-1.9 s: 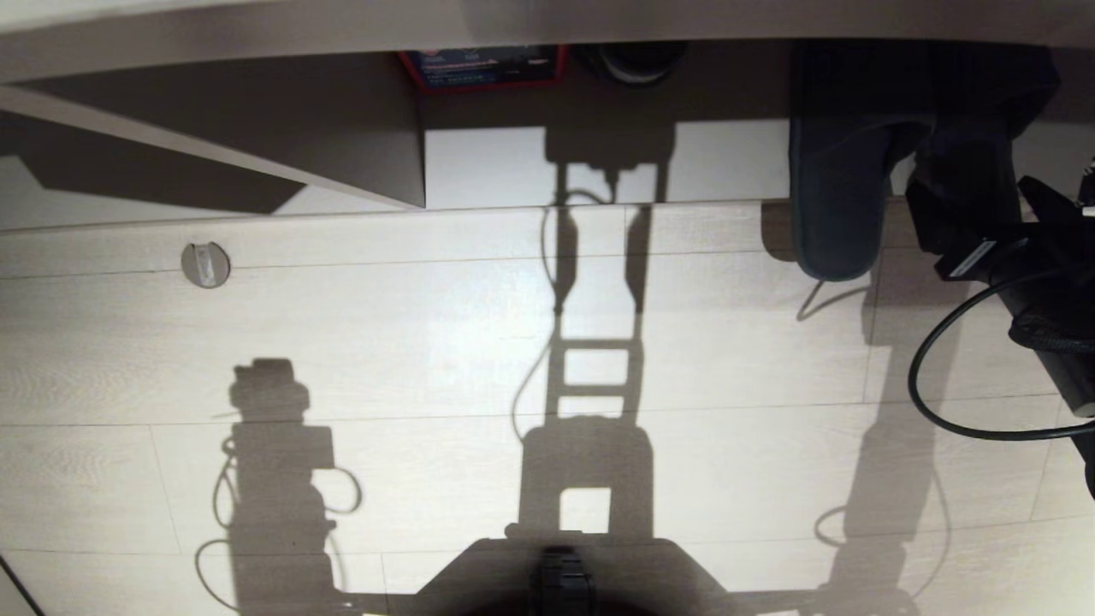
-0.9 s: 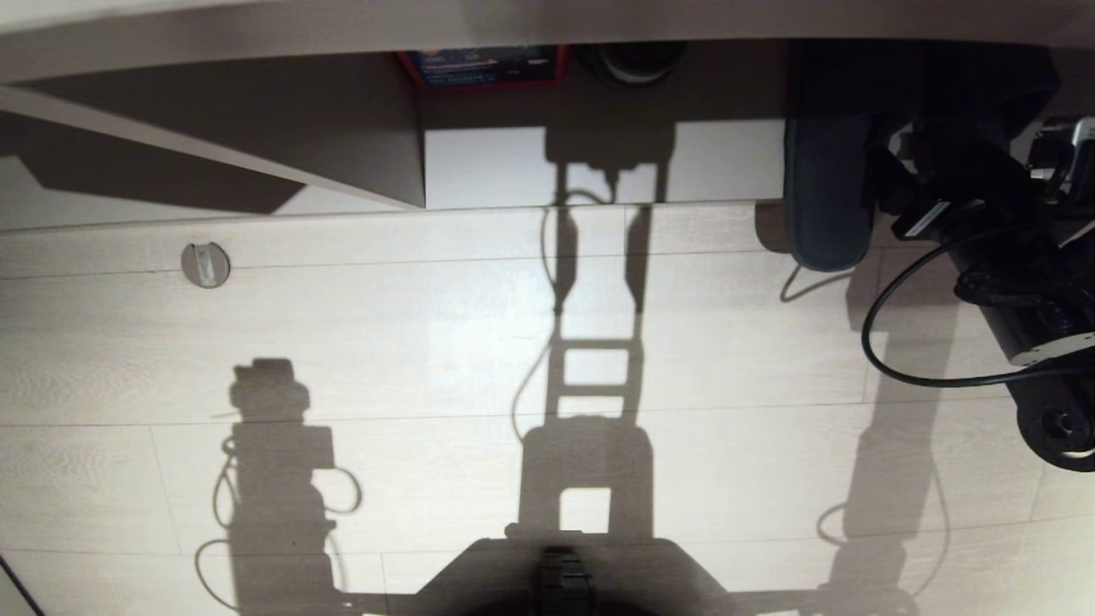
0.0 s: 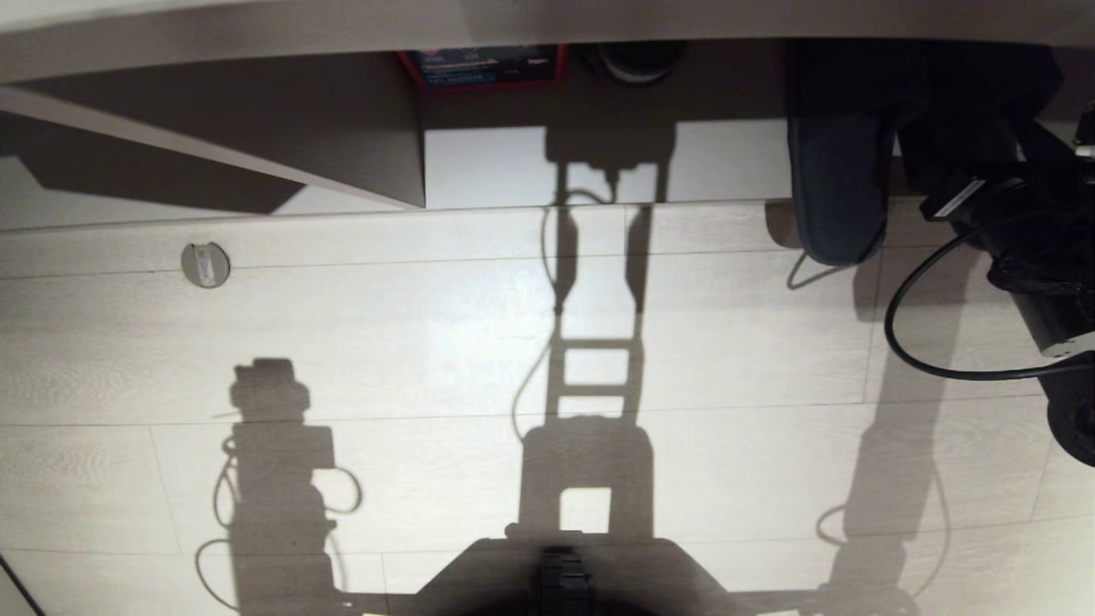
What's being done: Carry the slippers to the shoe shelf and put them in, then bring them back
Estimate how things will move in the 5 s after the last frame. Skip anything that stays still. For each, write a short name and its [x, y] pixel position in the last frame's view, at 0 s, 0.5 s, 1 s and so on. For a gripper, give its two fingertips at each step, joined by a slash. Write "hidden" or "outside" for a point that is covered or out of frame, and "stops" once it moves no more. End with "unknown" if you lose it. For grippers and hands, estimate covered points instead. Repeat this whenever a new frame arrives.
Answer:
dark grey slipper: [849, 128] [843, 127] [840, 128] [840, 128] [840, 128] [840, 128] [840, 128] [843, 127] [849, 124] [858, 120] [881, 117]
robot's right gripper: [907, 129]/[1018, 128] [938, 98]/[1055, 101] [908, 118]/[1016, 122] [899, 126]/[1004, 131] [889, 111]/[993, 117] [889, 94]/[993, 101] [878, 84]/[980, 90] [870, 72]/[971, 77] [866, 62]/[966, 67] [882, 61]/[954, 65] [927, 58]/[931, 59]

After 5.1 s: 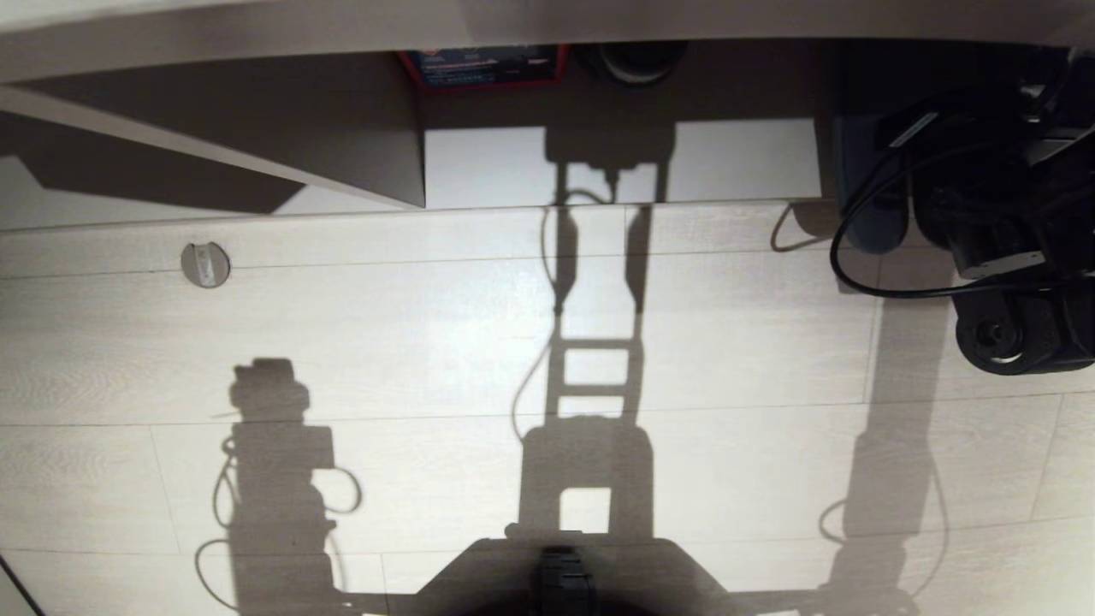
dark grey slipper: [885, 116] [916, 136] [947, 155] [986, 188] [1055, 271] [1093, 382] [1067, 517] [1038, 610] [1025, 614] stops
dark grey slipper: [982, 115] [1018, 134] [1053, 153] [1081, 168] hidden hidden hidden [1093, 605] [1093, 614] stops
robot's right gripper: [929, 58]/[933, 58] [966, 38]/[970, 38] [983, 80]/[987, 80] [1025, 131]/[1029, 132] [1091, 232]/outside outside outside outside outside stops

